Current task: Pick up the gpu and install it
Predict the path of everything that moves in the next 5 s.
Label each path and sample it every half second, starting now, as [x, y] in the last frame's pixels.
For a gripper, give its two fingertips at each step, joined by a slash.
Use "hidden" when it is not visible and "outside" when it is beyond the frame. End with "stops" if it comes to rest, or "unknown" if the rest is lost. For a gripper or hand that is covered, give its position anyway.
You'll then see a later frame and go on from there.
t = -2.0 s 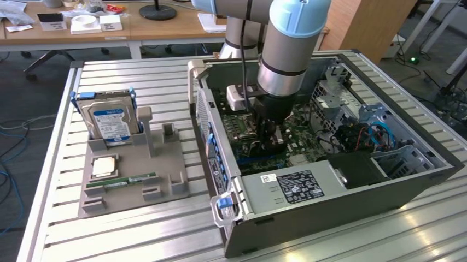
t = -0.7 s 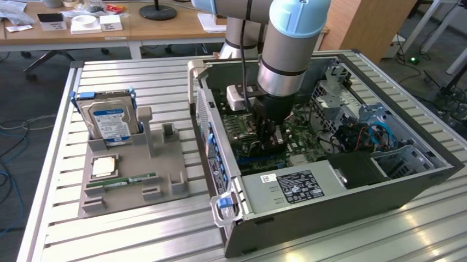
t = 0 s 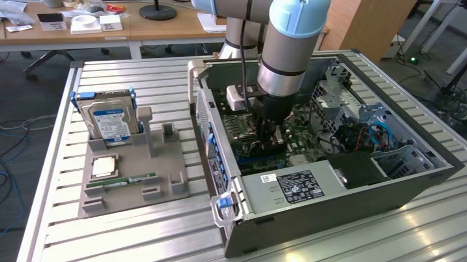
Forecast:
gripper: [256, 144]/[259, 150] [256, 145]/[259, 150] [256, 145]/[259, 150] [256, 145]/[259, 150] [256, 144]/[259, 150] [255, 141]/[260, 153] [254, 137]/[262, 156] [253, 134]/[263, 158] [254, 132]/[264, 156] [255, 127]/[265, 151] [257, 121]/[267, 145]

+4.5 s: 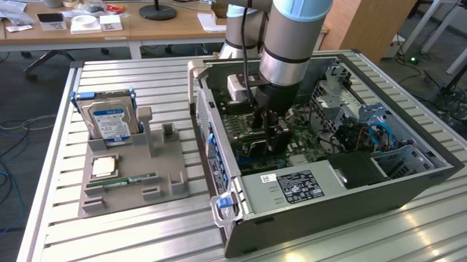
gripper: [255, 127]/[265, 151] [257, 121]/[267, 145] [259, 115]/[269, 139] [260, 109]/[272, 134] [262, 103]/[274, 128] [263, 98]/[275, 123] [263, 98]/[275, 123] [263, 98]/[275, 123] [264, 102]/[274, 121] [265, 106]/[271, 118] [267, 110]/[269, 115]

